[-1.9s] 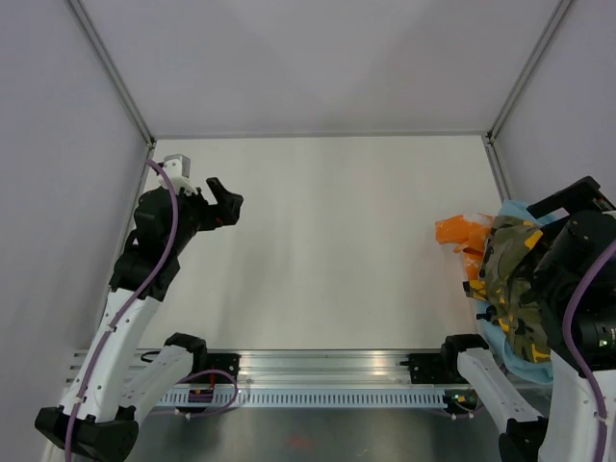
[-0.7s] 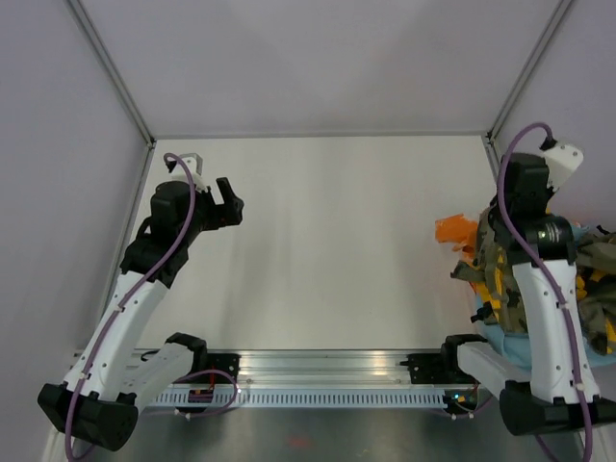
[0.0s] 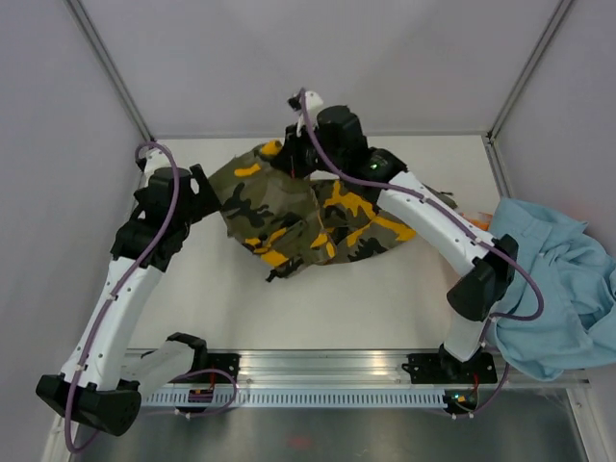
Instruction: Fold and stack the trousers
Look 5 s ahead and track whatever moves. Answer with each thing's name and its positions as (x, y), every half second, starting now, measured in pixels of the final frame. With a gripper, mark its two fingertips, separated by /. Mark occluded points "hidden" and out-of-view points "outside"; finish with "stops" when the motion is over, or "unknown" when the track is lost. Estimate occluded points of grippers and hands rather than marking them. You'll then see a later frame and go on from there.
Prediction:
camouflage trousers: (313, 212) (308, 229) (308, 229) (308, 229) (308, 229) (304, 224) (290, 218) (281, 222) stops
robot's left gripper: (176, 210)/(210, 195) (187, 228)/(219, 212) (275, 236)/(308, 236) (294, 264)/(326, 264) (309, 266)/(335, 264) (292, 234)/(292, 234) (190, 188)/(190, 188) (127, 219)/(127, 219) (139, 206)/(139, 206) (138, 208)/(138, 208) (143, 197)/(143, 197)
robot's right gripper: (274, 160)/(274, 160) (260, 200)/(284, 193) (394, 167)/(423, 176) (391, 199)/(420, 207) (390, 201)/(418, 209) (383, 202)/(409, 210) (336, 199)/(360, 202) (336, 209)/(360, 211) (341, 197)/(366, 201) (351, 187)/(363, 189) (416, 191)/(416, 191)

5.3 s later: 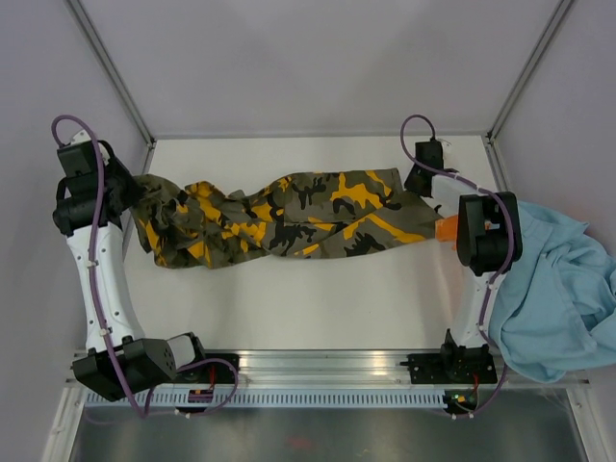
camouflage trousers: (281, 218) (283, 217) (291, 212) (299, 207) (305, 204) (306, 208) (307, 211) (307, 211) (299, 209) (277, 205) (277, 209)
robot's left gripper: (139, 189)/(139, 189) (143, 187)/(143, 187) (149, 194)/(149, 194) (154, 193)/(154, 193) (156, 183)/(161, 179) (147, 215)/(173, 192) (198, 269)/(218, 246) (191, 263)/(206, 242) (167, 198)/(167, 198) (125, 147)/(125, 147) (123, 153)/(123, 153)
robot's right gripper: (411, 187)/(412, 187) (332, 168)/(358, 168) (341, 191)/(358, 189) (359, 191)/(359, 191) (416, 188)/(416, 188) (408, 192)/(408, 192) (406, 193)/(406, 193) (405, 194)/(405, 194) (405, 194)/(405, 194) (400, 186)/(400, 186) (373, 191)/(396, 191)

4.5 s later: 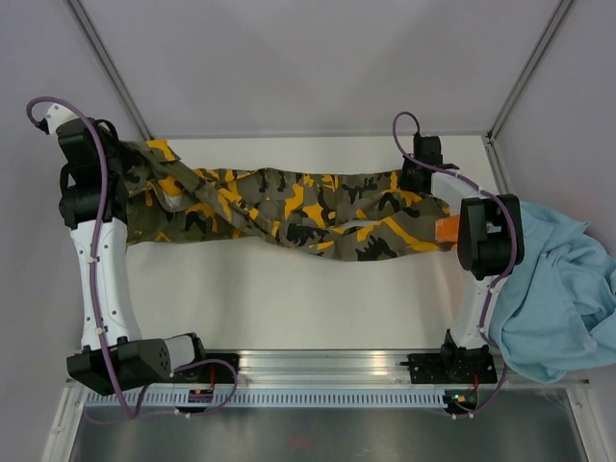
camouflage trousers: (277, 205) (277, 209) (279, 213) (283, 217) (284, 218) (278, 215) (268, 207) (266, 205) (266, 220) (260, 220) (261, 221)
robot's left gripper: (123, 145)/(123, 145) (124, 152)/(124, 152) (130, 171)/(130, 171) (138, 180)/(138, 180) (139, 182)/(139, 182) (140, 183)/(140, 183) (123, 155)/(123, 155) (76, 150)/(76, 150) (118, 141)/(118, 141) (125, 147)/(125, 147) (124, 157)/(124, 157)
robot's right gripper: (400, 186)/(400, 186) (375, 190)/(397, 191) (379, 214)/(402, 221) (355, 223)/(376, 232) (356, 225)/(374, 232) (370, 229)/(370, 229) (399, 160)/(399, 160) (440, 111)/(440, 111) (424, 136)/(424, 136) (382, 145)/(382, 145) (375, 163)/(402, 166)

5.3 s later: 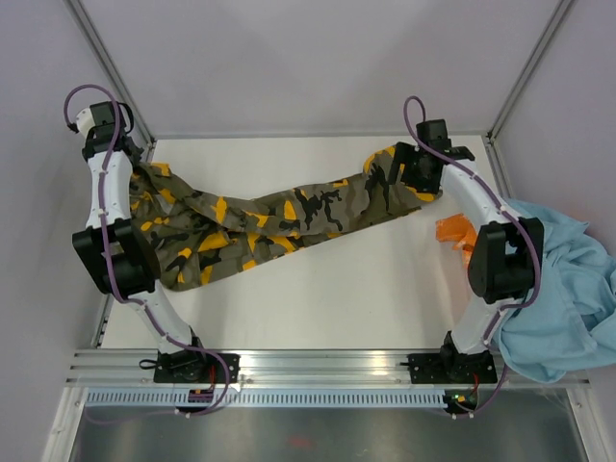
camouflage trousers: (261, 221) (261, 221) (261, 221) (260, 219) (256, 210) (254, 213) (250, 214) (251, 210) stops
robot's left gripper: (129, 165)/(129, 165) (128, 164)/(128, 164) (128, 164)/(128, 164) (126, 163)/(126, 163) (103, 142)/(103, 142) (120, 157)/(120, 157) (131, 145)/(131, 145) (141, 153)/(148, 126) (195, 156)/(223, 137) (184, 213)/(213, 196) (183, 222)/(212, 205)
robot's right gripper: (389, 182)/(416, 190) (414, 189)/(435, 201) (419, 186)/(433, 196) (434, 174)/(434, 174) (463, 91)/(463, 91) (430, 150)/(430, 150) (423, 125)/(423, 125) (409, 135)/(427, 145) (388, 168)/(407, 172) (387, 206)/(408, 210) (404, 201)/(404, 201)

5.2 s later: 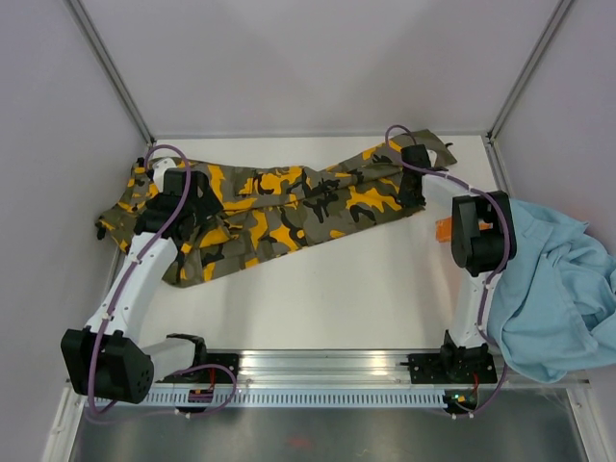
camouflage trousers: (256, 209) (277, 207) (279, 207) stops
robot's left gripper: (182, 222)/(211, 205) (180, 226)/(208, 208) (158, 253)/(181, 229) (190, 203)/(214, 184) (256, 161)/(282, 150) (269, 169)/(294, 158) (265, 169)/(291, 159) (257, 173)/(284, 163) (254, 175)/(281, 165) (290, 169)/(315, 161) (342, 157)/(366, 152)
robot's right gripper: (409, 204)/(409, 204) (464, 222)/(464, 222) (453, 211)/(463, 217) (417, 138)/(443, 142) (420, 167)/(442, 178) (433, 156)/(448, 172) (444, 168)/(444, 168) (449, 129)/(449, 129) (435, 165)/(435, 165) (455, 177)/(455, 177) (452, 160)/(452, 160)

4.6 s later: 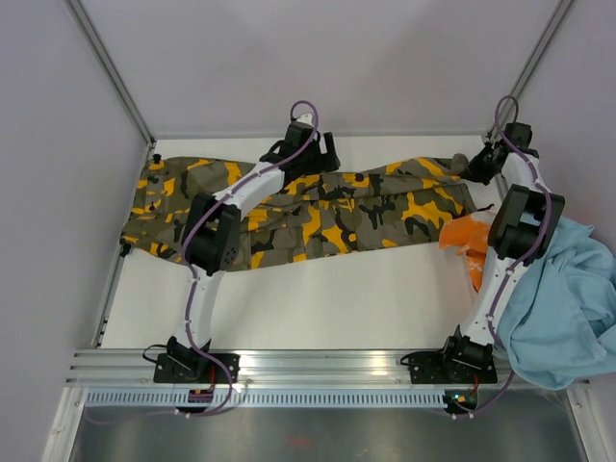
robot's left gripper: (312, 168)/(337, 164) (365, 161)/(389, 158) (376, 161)/(396, 175) (392, 138)/(407, 161) (396, 151)/(407, 170) (402, 162)/(402, 162) (389, 144)/(389, 144) (371, 163)/(371, 163) (341, 148)/(341, 148) (346, 151)/(346, 151) (349, 155)/(349, 155)
robot's right gripper: (459, 175)/(459, 175) (454, 145)/(454, 145) (450, 136)/(450, 136) (443, 141)/(443, 141) (442, 137)/(442, 137) (441, 139)/(441, 139) (438, 146)/(438, 146) (425, 150)/(432, 153) (442, 141)/(461, 152) (394, 155)/(407, 171) (381, 154)/(387, 165)

